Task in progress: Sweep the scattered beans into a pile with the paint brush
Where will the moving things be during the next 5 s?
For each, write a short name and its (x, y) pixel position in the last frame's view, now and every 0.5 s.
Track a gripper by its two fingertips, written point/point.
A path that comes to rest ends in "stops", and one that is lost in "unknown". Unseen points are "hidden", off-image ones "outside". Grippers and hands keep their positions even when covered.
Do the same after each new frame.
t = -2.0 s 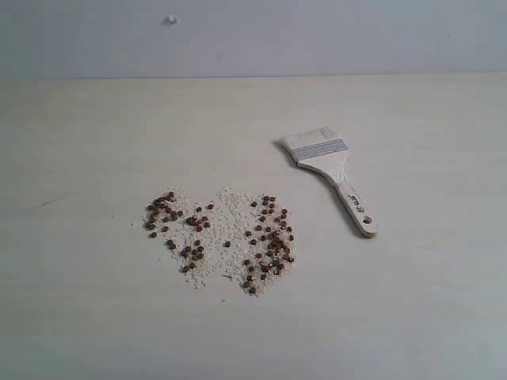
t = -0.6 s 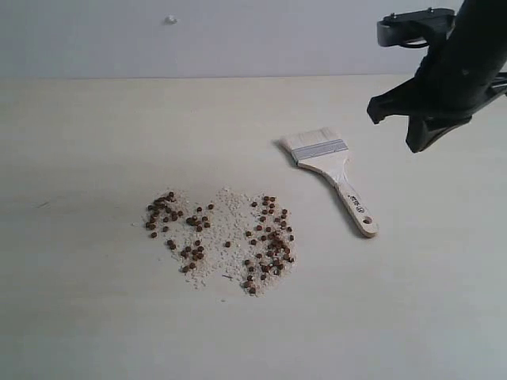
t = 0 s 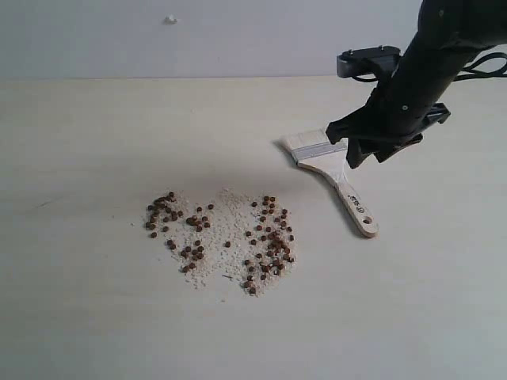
white wooden paint brush: (331, 171) (331, 171) (331, 171) (331, 171) (331, 171) (333, 168) (336, 158) (340, 145) (335, 137) (328, 125) (321, 109)
robot's left gripper: outside outside outside outside outside outside outside outside outside outside (148, 14)/(160, 90)
robot's right gripper: (349, 163)/(378, 158) (314, 171)/(342, 163) (322, 179)/(354, 170) (328, 192)/(360, 182) (328, 190)/(357, 180) (334, 187)/(351, 182) (336, 171)/(353, 165) (356, 163)/(373, 155) (344, 150)/(360, 142) (338, 133)/(353, 124) (333, 128)/(347, 119)

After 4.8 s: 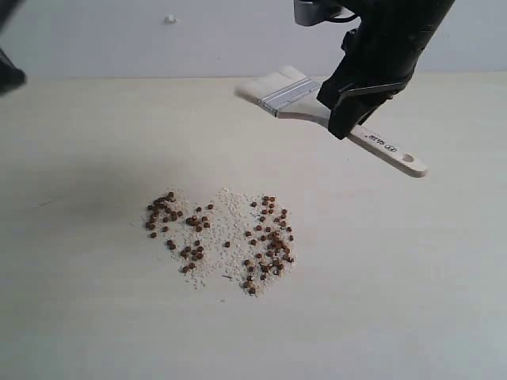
white wooden paint brush: (322, 115) (319, 101) (317, 87) (313, 84) (302, 89) (263, 89) (194, 59) (173, 49) (181, 54) (205, 63) (210, 57)
robot's left gripper: outside (246, 58)/(235, 117) (301, 53)/(275, 96) (306, 55)/(286, 88) (302, 61)/(296, 72) (267, 80)/(266, 92) (217, 70)/(221, 78) (189, 61)/(192, 67) (196, 63)/(200, 70) (224, 82)/(226, 90) (223, 73)/(225, 80)
robot's right gripper: (335, 132)/(349, 123) (327, 100)/(341, 95) (320, 102)/(335, 98) (314, 100)/(328, 96) (312, 100)/(328, 95) (301, 24)/(348, 10) outside outside (195, 27)/outside (193, 31)/(207, 4) (193, 24)/(207, 9)

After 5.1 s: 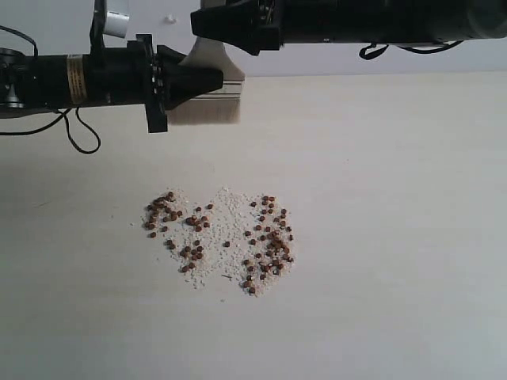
white wooden paint brush: (210, 55) (212, 53) (214, 50) (216, 47) (216, 49) (215, 49) (227, 51) (275, 43) (319, 10) (342, 12) (359, 23)
robot's left gripper: (223, 72)/(225, 80) (222, 68)/(225, 76) (225, 61)/(229, 68) (232, 61)/(235, 68) (232, 62)/(236, 69) (232, 63)/(235, 70) (227, 58)/(236, 74) (211, 40)/(229, 70) (161, 29)/(161, 30) (87, 13)/(87, 13) outside
robot's right gripper: (193, 24)/(207, 10) (192, 17)/(205, 3) (193, 16)/(205, 4) (192, 5)/outside (196, 1)/outside (199, 2)/outside (207, 4)/outside (255, 3)/outside outside outside outside

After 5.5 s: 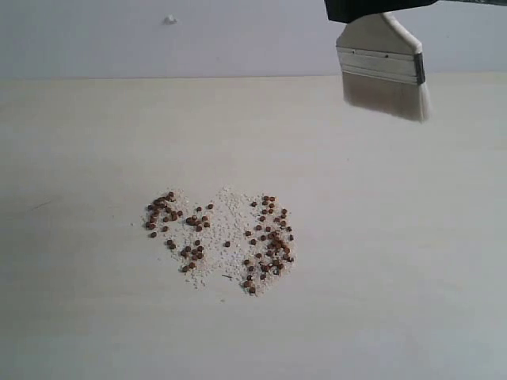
white wooden paint brush: (375, 33) (395, 38) (415, 42) (425, 32) (456, 54) (387, 139) (334, 153) (301, 153) (283, 145) (265, 136) (251, 107)
robot's right gripper: outside outside outside outside outside (363, 93)/(375, 88) (312, 120)/(321, 116) (296, 130)/(304, 127) (272, 132)/(280, 130) (249, 109)/(258, 108) (218, 88)/(227, 83)

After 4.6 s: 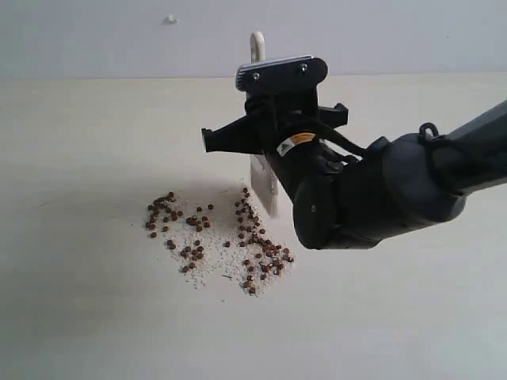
white wooden paint brush: (261, 135) (239, 102) (218, 93) (234, 104) (225, 108) (215, 111) (204, 119) (172, 144) (139, 170) (139, 176) (131, 162)
robot's right gripper: (251, 93)/(260, 91) (202, 83)/(211, 79) (236, 43)/(243, 36) (202, 116)/(205, 110) (186, 152)/(188, 145) (179, 114)/(181, 106) (172, 117)/(172, 107) (155, 148)/(153, 139) (110, 167)/(105, 158) (116, 185)/(112, 176) (112, 181)/(110, 173)

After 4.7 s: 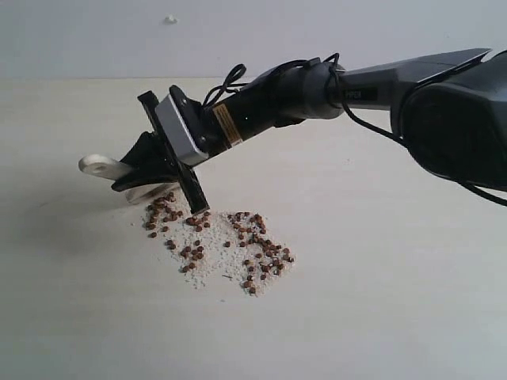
white wooden paint brush: (139, 179) (126, 151) (112, 123) (99, 95) hidden (96, 167) (99, 168) (122, 175) (155, 173) (151, 176) (132, 179)
robot's right gripper: (115, 186)/(112, 178) (110, 176)/(109, 169) (88, 93)/(90, 86) (78, 44)/(89, 44) (80, 98)/(92, 98) (98, 134)/(109, 133) (66, 113)/(77, 111) (111, 134)/(121, 133) (152, 134)/(160, 132) (142, 128)/(151, 126) (125, 142)/(134, 140)

